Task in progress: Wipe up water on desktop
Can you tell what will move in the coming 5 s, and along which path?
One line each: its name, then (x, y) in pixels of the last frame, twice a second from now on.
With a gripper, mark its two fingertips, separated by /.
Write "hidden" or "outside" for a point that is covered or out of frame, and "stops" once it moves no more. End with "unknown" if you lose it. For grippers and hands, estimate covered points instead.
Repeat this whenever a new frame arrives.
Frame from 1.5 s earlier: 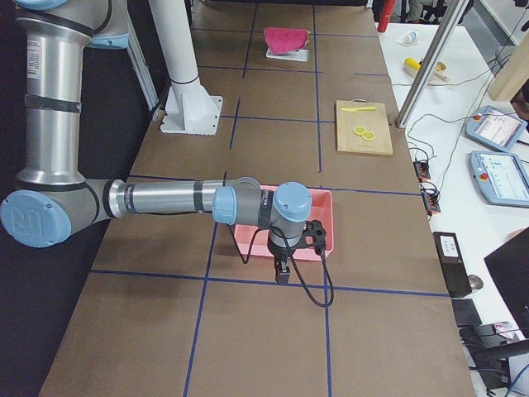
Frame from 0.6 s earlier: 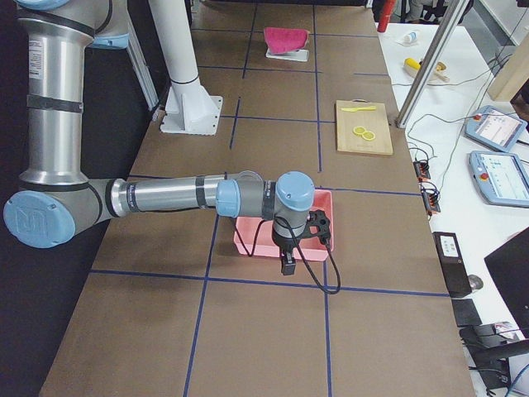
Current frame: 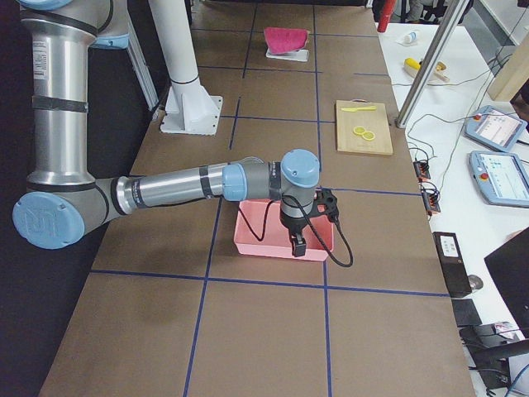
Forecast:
robot's left gripper: outside (300, 2)/(297, 8) (295, 16)/(294, 23) (292, 25)/(291, 32) (291, 29)/(291, 32) (291, 30)/(290, 33) (290, 31)/(290, 34) (290, 31)/(290, 32) (290, 31)/(290, 31) (290, 28)/(290, 29) (296, 25)/(296, 25)
robot's right gripper: (288, 226)/(295, 253) (289, 224)/(297, 250) (289, 224)/(296, 250) (289, 224)/(296, 250) (288, 224)/(296, 251) (288, 225)/(296, 251) (288, 225)/(295, 251) (288, 225)/(295, 252) (288, 225)/(295, 251) (288, 223)/(296, 250) (294, 214)/(304, 239)

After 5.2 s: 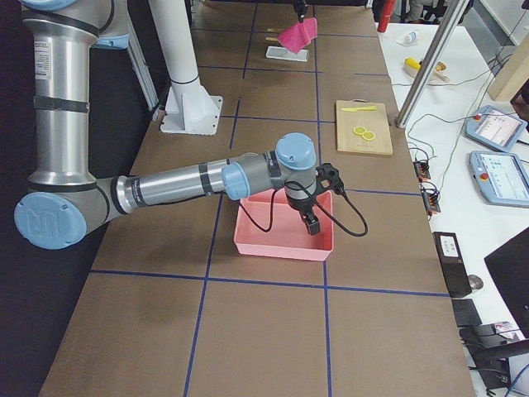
pink cloth: (298, 36) (304, 40) (303, 47) (303, 55) (305, 62) (298, 67) (292, 73) (290, 73) (290, 73) (293, 78) (297, 88)
robot's left gripper: (300, 24)/(300, 24) (308, 25)/(308, 25) (309, 31)/(309, 31) (306, 40)/(306, 40) (305, 46)/(305, 46) (298, 52)/(299, 52) (291, 54)/(292, 54) (289, 53)/(290, 53) (290, 53)/(290, 53) (285, 53)/(294, 53) (285, 48)/(301, 48)
robot's right gripper: (298, 207)/(311, 231) (304, 177)/(324, 194) (301, 148)/(323, 160) (297, 104)/(316, 114) (286, 80)/(304, 89) (279, 73)/(297, 81) (278, 73)/(296, 81) (278, 73)/(295, 81) (286, 77)/(291, 79) (292, 81)/(293, 82) (294, 90)/(296, 91)

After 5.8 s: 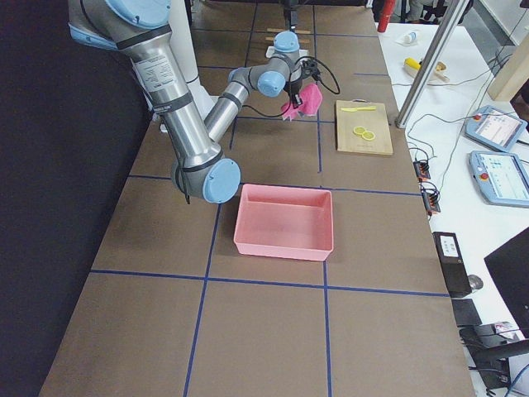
pink cloth: (304, 102) (307, 110) (306, 118) (295, 130) (283, 149) (283, 140) (286, 124) (287, 118) (283, 143) (281, 155) (282, 146)
robot's left gripper: (287, 30)/(291, 36) (291, 4)/(288, 12) outside outside outside stops
robot's right gripper: (295, 106)/(295, 107) (297, 114)/(298, 115) (298, 117)/(299, 119) (286, 130)/(286, 131) (275, 150)/(275, 151) (273, 149)/(273, 150) (276, 122)/(276, 123) (279, 114)/(279, 115) (273, 141)/(273, 142) (270, 166)/(270, 167) (270, 148)/(271, 148)

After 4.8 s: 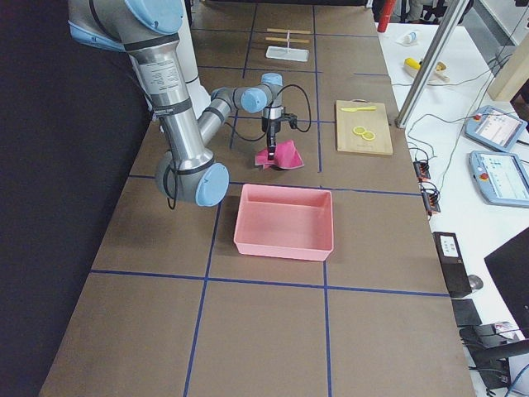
pink cloth: (281, 156) (284, 136) (287, 117) (279, 132) (278, 145) (282, 155) (290, 164) (297, 174) (298, 188) (292, 205) (293, 212)
robot's right gripper: (270, 159)/(270, 160) (273, 133)/(273, 133) (277, 118)/(277, 119) (270, 134)/(270, 135) (268, 153)/(268, 154) (276, 142)/(276, 143) (296, 130)/(297, 131) (303, 158)/(304, 159) (289, 194)/(290, 196) (285, 195)/(287, 205) (283, 198)/(288, 220)

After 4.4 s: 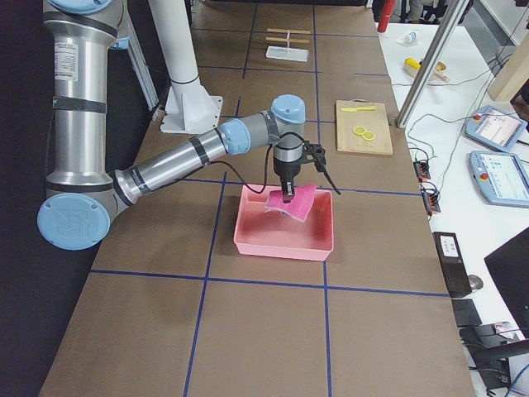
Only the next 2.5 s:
pink cloth: (292, 203) (293, 210) (294, 218) (295, 225) stops
robot's right gripper: (286, 196)/(287, 202) (284, 194)/(288, 214) (274, 223)/(278, 249) (260, 249)/(262, 278) stops

